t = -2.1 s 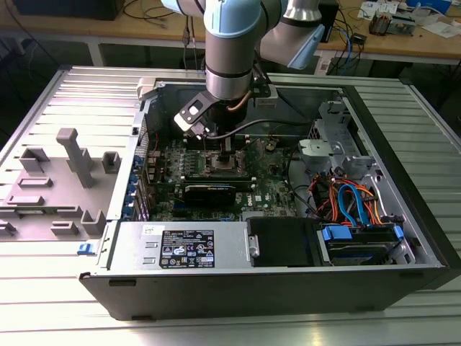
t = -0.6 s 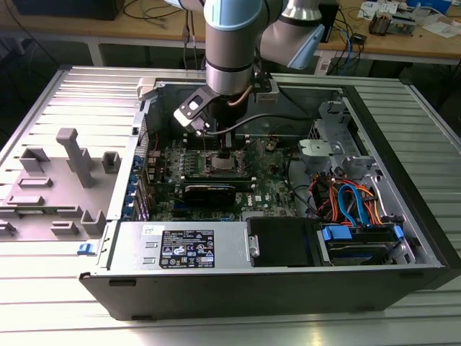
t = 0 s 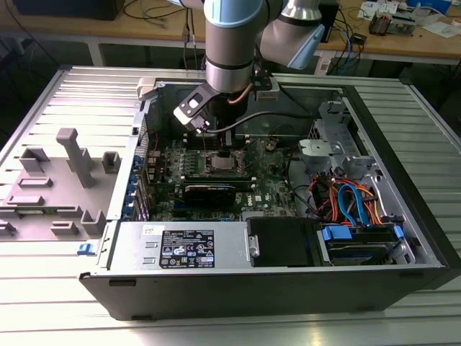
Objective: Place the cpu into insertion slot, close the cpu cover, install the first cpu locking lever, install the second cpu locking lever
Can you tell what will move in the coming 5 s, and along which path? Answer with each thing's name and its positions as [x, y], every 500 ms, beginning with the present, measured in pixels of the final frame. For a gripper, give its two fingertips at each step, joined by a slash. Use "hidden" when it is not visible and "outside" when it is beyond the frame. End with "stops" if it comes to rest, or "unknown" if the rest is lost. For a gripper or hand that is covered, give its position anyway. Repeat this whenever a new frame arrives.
gripper: [224, 156]/[224, 155] [224, 155]/[224, 155] [224, 153]/[224, 153] [224, 151]/[224, 151] [224, 149]/[224, 148] [224, 147]/[224, 147] [225, 145]/[225, 145] [225, 143]/[225, 142] stops

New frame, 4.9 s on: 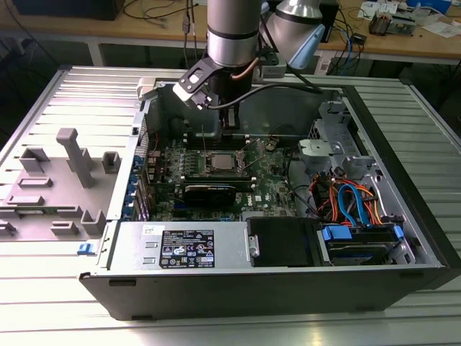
gripper: [226, 140]/[226, 140] [228, 140]/[228, 140] [230, 140]/[230, 140] [231, 140]/[231, 140] [232, 140]/[232, 140] stops

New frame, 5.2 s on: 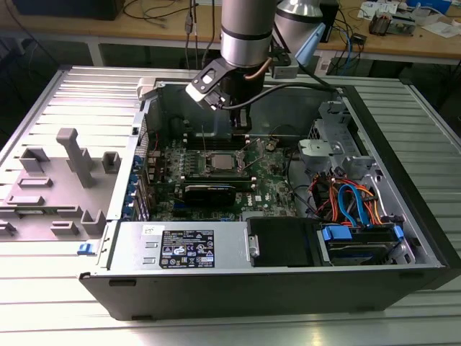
gripper: [236, 140]/[236, 140] [236, 140]/[236, 140] [237, 140]/[237, 140] [237, 140]/[237, 140] [237, 140]/[237, 140] [237, 140]/[237, 140] [242, 141]/[242, 141] [252, 142]/[252, 142] [260, 143]/[259, 143] [267, 144]/[267, 144] [273, 145]/[273, 145]

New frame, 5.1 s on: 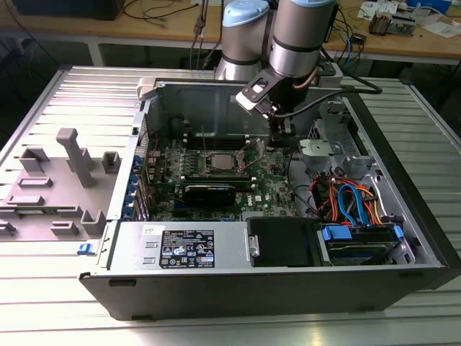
gripper: [273, 146]/[273, 145] [272, 149]/[272, 149] [272, 149]/[272, 149] [270, 149]/[270, 149] [266, 149]/[266, 149] [264, 148]/[264, 148] [261, 147]/[261, 147] [259, 147]/[259, 147] stops

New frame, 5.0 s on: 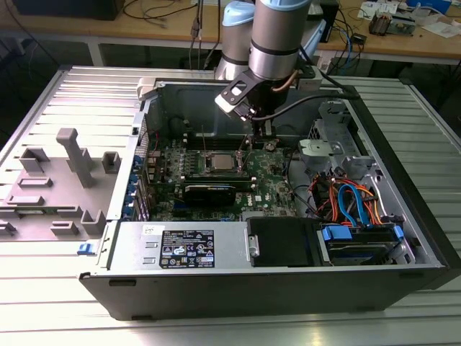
metal CPU socket cover: [245, 151] [244, 151] [243, 151] [242, 151] [241, 151] [240, 151] [240, 151] [240, 151] [239, 151] [223, 161] [223, 161]
gripper: [257, 147]/[257, 147] [256, 147]/[256, 147] [256, 147]/[256, 147] [254, 148]/[254, 148] [252, 149]/[252, 148] [250, 149]/[250, 148] [250, 149]/[250, 149] [250, 149]/[250, 149] [248, 149]/[248, 149] [244, 149]/[243, 149] [243, 149]/[243, 149]

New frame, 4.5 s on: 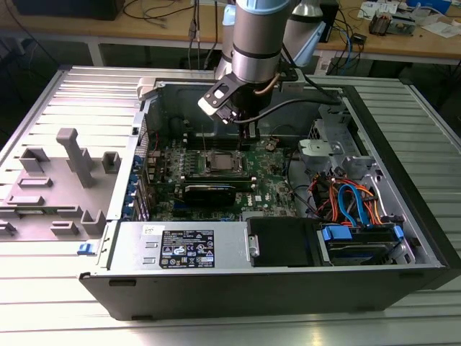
gripper: [244, 149]/[243, 149] [243, 149]/[243, 149] [243, 150]/[243, 149] [240, 151]/[240, 150] [235, 152]/[235, 152] [231, 154]/[231, 153] [227, 154]/[227, 154] [222, 156]/[222, 156] stops

